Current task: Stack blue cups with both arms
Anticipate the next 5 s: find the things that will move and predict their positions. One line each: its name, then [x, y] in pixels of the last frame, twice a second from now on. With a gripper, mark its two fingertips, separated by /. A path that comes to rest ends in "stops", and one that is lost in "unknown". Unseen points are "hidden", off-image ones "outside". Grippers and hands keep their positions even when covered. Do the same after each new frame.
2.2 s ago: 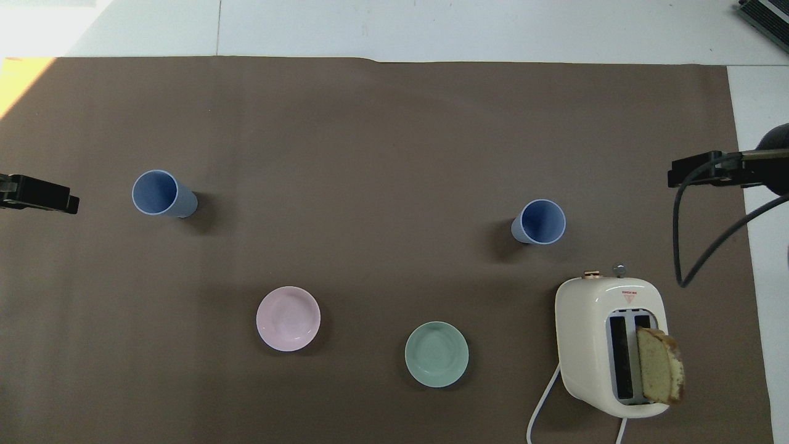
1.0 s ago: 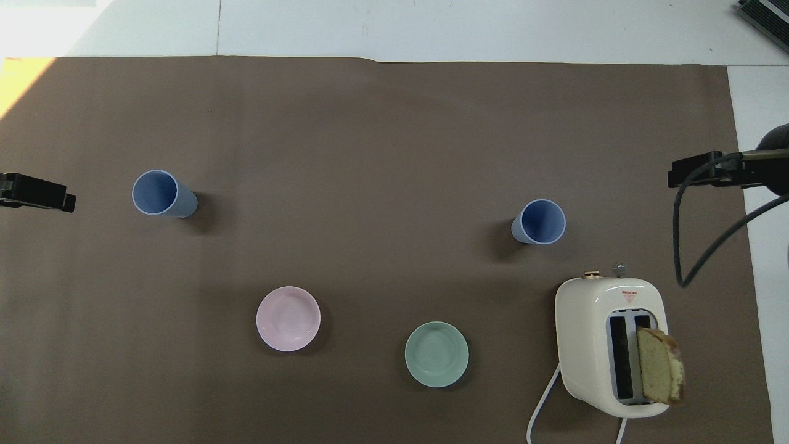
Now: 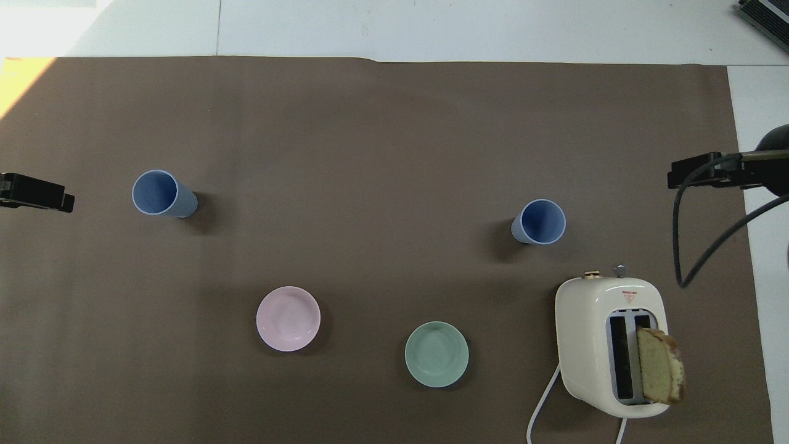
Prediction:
blue cup: [164, 195] [164, 195] [164, 195] [164, 195] [164, 195] [164, 195] [164, 195] [164, 195] [174, 189] [236, 185] [331, 206]
robot's left gripper: [66, 204]/outside [66, 204]/outside [67, 206]/outside [76, 206]/[10, 202] [102, 202]/[43, 196] [126, 186]/[72, 181] [151, 187]/[103, 183] [164, 194]/[125, 191] [150, 193]/[148, 193] [223, 184]/[221, 184] [328, 209]/[327, 209]

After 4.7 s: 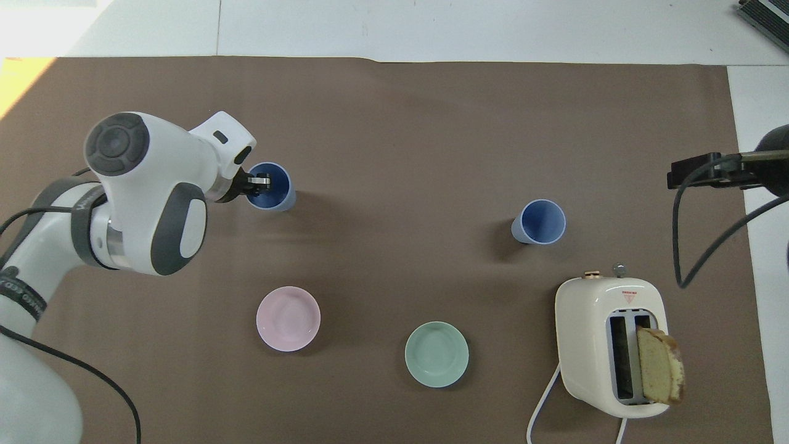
blue cup: [270, 187] [360, 215] [366, 221] stops
blue cup: [539, 223] [539, 223] [539, 223] [539, 223] [539, 223] [539, 223] [539, 223] [539, 223] [538, 222] [534, 196] [449, 183]
robot's left gripper: [260, 191]/[258, 191] [343, 216]/[341, 217] [360, 220]/[332, 222] [311, 197]/[262, 199] [182, 190]/[123, 187] [95, 190]/[31, 187] [85, 191]/[21, 188] stops
robot's right gripper: [742, 181]/[673, 181] [742, 181]/[673, 181] [743, 181]/[675, 181] [697, 179]/[636, 180] [633, 204]/[582, 207] [611, 219]/[563, 222] [598, 219]/[551, 223] [585, 219]/[545, 224] [562, 221]/[556, 222] [556, 197]/[554, 197] [478, 186]/[475, 186]

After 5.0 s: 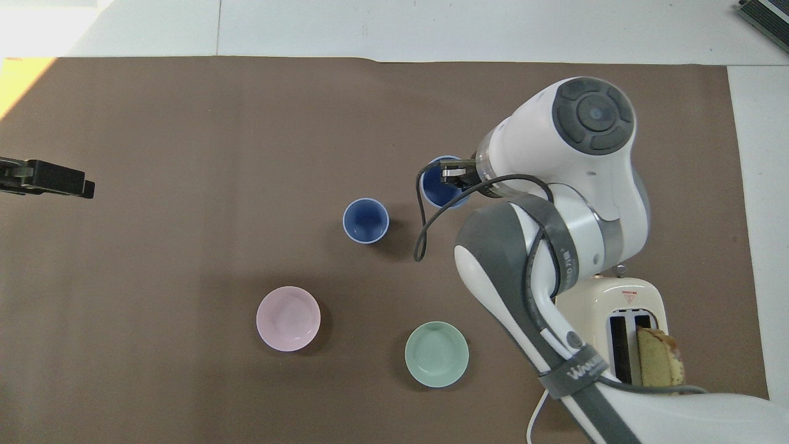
blue cup: [446, 183] [368, 193] [357, 211] [359, 213] [363, 215] stops
robot's left gripper: [88, 191]/[23, 188] [88, 191]/[23, 188] [87, 190]/[23, 188] [87, 190]/[23, 187] [87, 190]/[23, 187] [87, 190]/[23, 187] [87, 190]/[23, 187] [87, 190]/[23, 187] [86, 190]/[21, 187] [72, 190]/[3, 186] [74, 190]/[5, 185]
robot's right gripper: [474, 186]/[472, 186] [396, 199]/[393, 199] [383, 216]/[380, 216] [386, 219]/[383, 219] [391, 220]/[388, 220] [391, 224]/[386, 223] [411, 222]/[367, 217] [474, 205]/[419, 194] [582, 194]/[517, 186] [722, 190]/[650, 191] [724, 200]/[656, 199]

